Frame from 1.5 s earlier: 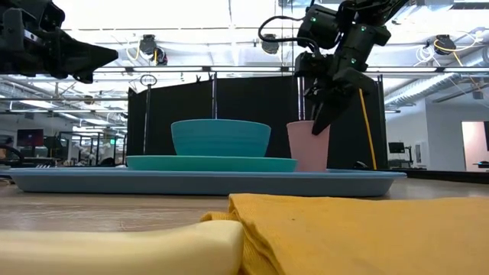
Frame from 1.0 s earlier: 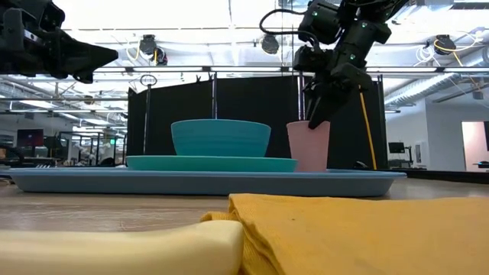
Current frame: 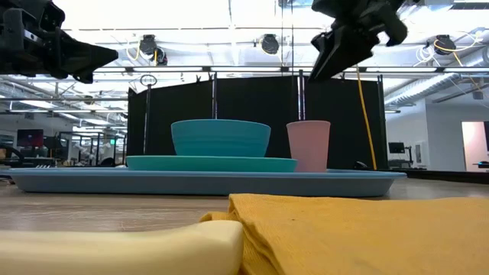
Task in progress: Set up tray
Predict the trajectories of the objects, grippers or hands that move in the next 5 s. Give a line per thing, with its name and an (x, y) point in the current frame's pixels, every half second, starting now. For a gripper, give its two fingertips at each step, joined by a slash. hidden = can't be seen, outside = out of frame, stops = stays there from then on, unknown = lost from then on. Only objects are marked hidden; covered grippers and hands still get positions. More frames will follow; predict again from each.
robot's right gripper: (315, 81)/(309, 82) (347, 60)/(335, 64) (463, 88)/(431, 93) outside outside outside outside outside outside outside outside

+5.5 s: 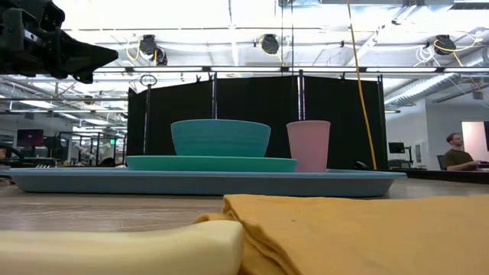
yellow cloth napkin: (372, 238) (363, 236) (359, 233) (356, 232) (353, 231) (354, 228) (361, 220) (360, 211) (352, 210) (344, 212) (322, 215)
cream-colored utensil handle: (122, 252) (115, 252) (112, 252) stops
robot's left gripper: (118, 55)/(117, 54) (118, 55)/(117, 54) (118, 55)/(117, 54) (118, 55)/(117, 54) (112, 20)/(110, 18) (114, 33)/(113, 31) (125, 63)/(124, 61) (149, 51)/(144, 42) (222, 63)/(223, 34) (301, 67)/(317, 26) (333, 97)/(363, 61)
robot's right gripper: outside outside outside outside outside outside (463, 118)/(463, 118) (405, 104)/(405, 104) (392, 95)/(392, 95) (383, 104)/(383, 104) (378, 107)/(378, 107)

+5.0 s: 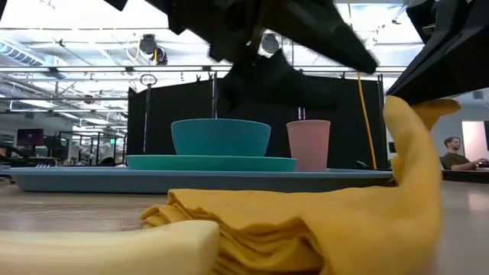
yellow cloth napkin: (322, 215) (313, 213) (300, 205) (290, 192) (294, 180) (298, 173) (268, 158) (239, 143) (235, 138) (238, 136) (241, 134)
cream-colored utensil handle: (109, 253) (109, 253) (98, 253) (86, 254) (76, 254) (65, 255) hidden hidden hidden hidden hidden
robot's left gripper: (333, 97)/(363, 61) (337, 90)/(368, 49) (339, 110)/(376, 69) (342, 114)/(378, 75) (338, 123)/(358, 103) (350, 112)/(351, 111) (349, 96)/(350, 95) (323, 64)/(324, 62) (312, 66)/(313, 64) (315, 64)/(315, 62) (312, 67)/(313, 66)
robot's right gripper: (378, 107)/(378, 107) (366, 105)/(366, 105) (355, 96)/(355, 96) (348, 90)/(348, 90) (346, 84)/(346, 84) (354, 82)/(354, 82) (378, 47)/(369, 45) (442, 65)/(405, 63) (423, 134)/(386, 121) (392, 145)/(358, 135) (405, 162)/(398, 159)

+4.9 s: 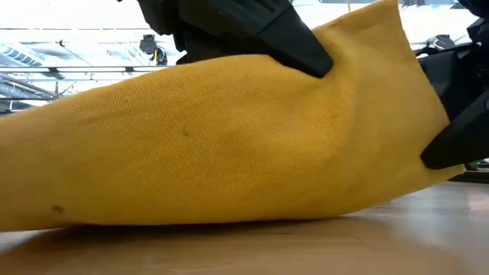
yellow cloth napkin: (241, 134) (235, 128) (210, 96) (187, 99) (149, 96) (118, 92) (112, 89) (94, 94) (75, 98) (67, 103) (67, 112)
robot's left gripper: (312, 67)/(313, 66) (302, 53)/(303, 52) outside outside outside (136, 18)/(136, 17) (130, 24)/(130, 24) (119, 24)/(119, 23) (99, 35)/(99, 35) (91, 44)/(91, 44) (102, 59)/(102, 59)
robot's right gripper: (408, 166)/(392, 161) (400, 99)/(399, 99) outside outside outside (186, 8)/(186, 8) (178, 1)/(178, 1) (144, 22)/(144, 22) (140, 9)/(140, 14) outside/(139, 15) outside/(174, 9)

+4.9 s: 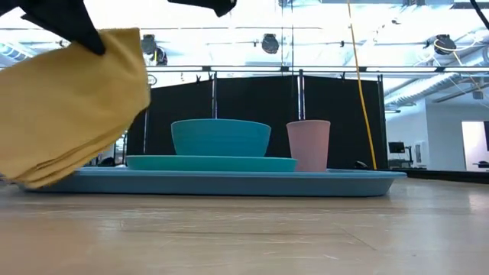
yellow cloth napkin: (67, 108) (68, 125) (74, 136) (80, 145) (82, 154) (93, 156) (94, 158) (92, 160) (89, 163) (85, 165) (85, 167)
robot's left gripper: (101, 53)/(101, 53) (93, 87)/(93, 87) (92, 116)/(93, 116) (110, 118)/(111, 118) (104, 151)/(104, 151) (114, 151)/(115, 151) (119, 156)/(121, 157) (115, 153)/(126, 155) (112, 145)/(133, 151) (102, 154)/(113, 155) (102, 160)/(102, 160)
robot's right gripper: outside/(166, 5) (227, 30)/(208, 48) (259, 30)/(242, 48) (284, 5)/(267, 26) (286, 10)/(269, 30) (286, 10)/(269, 31) (287, 12)/(270, 32) (287, 11)/(270, 32) (288, 14)/(271, 34) (296, 24)/(278, 45) (295, 20)/(277, 42)

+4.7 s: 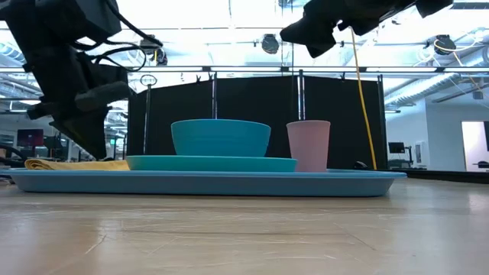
robot's left gripper: (101, 157)/(102, 157) (104, 163)/(104, 163) (111, 187)/(111, 187) (111, 188)/(111, 188) (119, 148)/(119, 148) (130, 154)/(130, 154) (141, 178)/(142, 178) (152, 178)/(152, 178) (146, 161)/(147, 161) (121, 167)/(121, 167) (112, 177)/(112, 177)

